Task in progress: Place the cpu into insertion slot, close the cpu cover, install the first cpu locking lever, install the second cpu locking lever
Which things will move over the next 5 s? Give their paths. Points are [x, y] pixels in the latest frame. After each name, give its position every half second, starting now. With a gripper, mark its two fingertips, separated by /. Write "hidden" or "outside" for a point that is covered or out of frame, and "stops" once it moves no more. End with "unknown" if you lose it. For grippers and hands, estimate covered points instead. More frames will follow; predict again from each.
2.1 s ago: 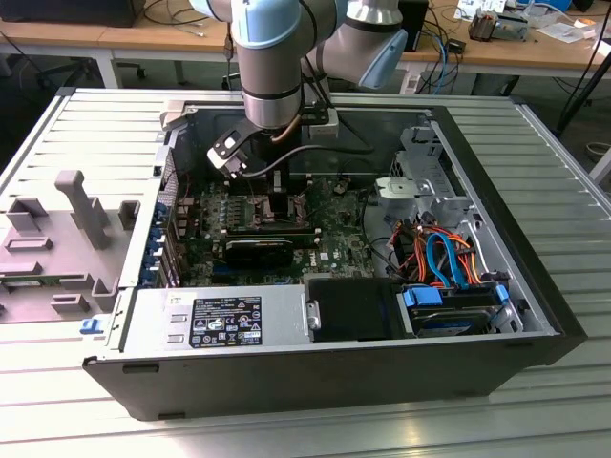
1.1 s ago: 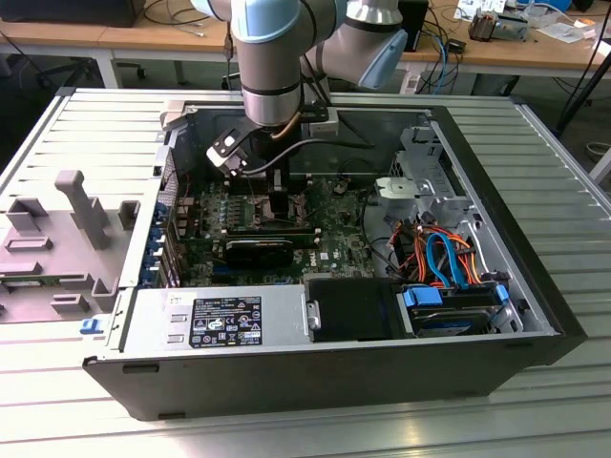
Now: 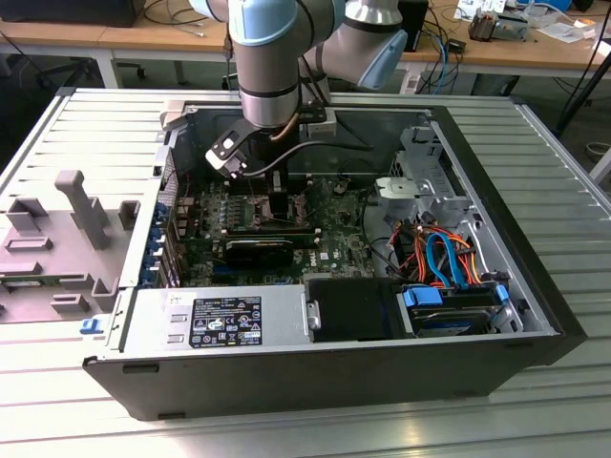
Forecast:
gripper: [281, 221]/[280, 203] [282, 221]/[280, 204] [282, 222]/[281, 205] [282, 222]/[281, 205] [282, 223]/[281, 203] [282, 223]/[280, 203] [282, 220]/[280, 199] [282, 217]/[280, 197] [281, 210]/[280, 203] stops

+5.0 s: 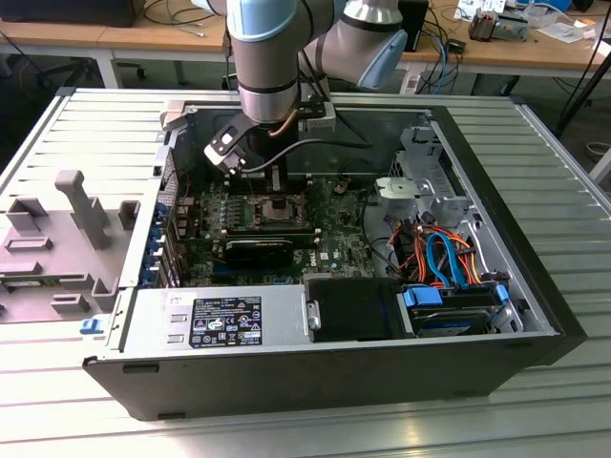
gripper: [280, 207]/[280, 207] [280, 207]/[280, 207] [280, 203]/[280, 203] [279, 207]/[279, 206] [279, 212]/[279, 211] [280, 218]/[280, 217] [280, 220]/[280, 220] [280, 222]/[280, 222] [280, 223]/[280, 223] [280, 219]/[280, 219] [280, 218]/[280, 217]

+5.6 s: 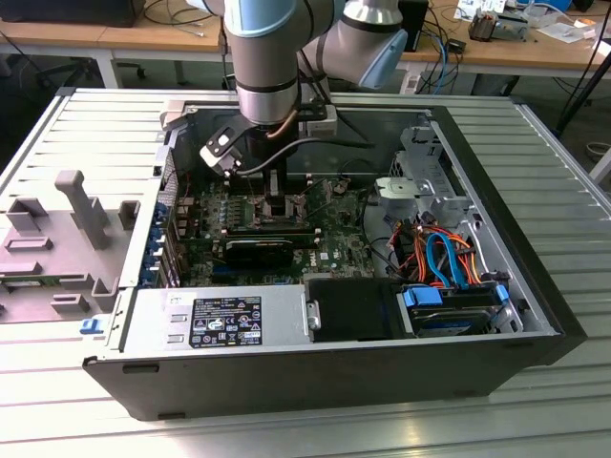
gripper: [279, 214]/[279, 213] [279, 212]/[279, 211] [279, 215]/[279, 209] [279, 219]/[279, 203] stops

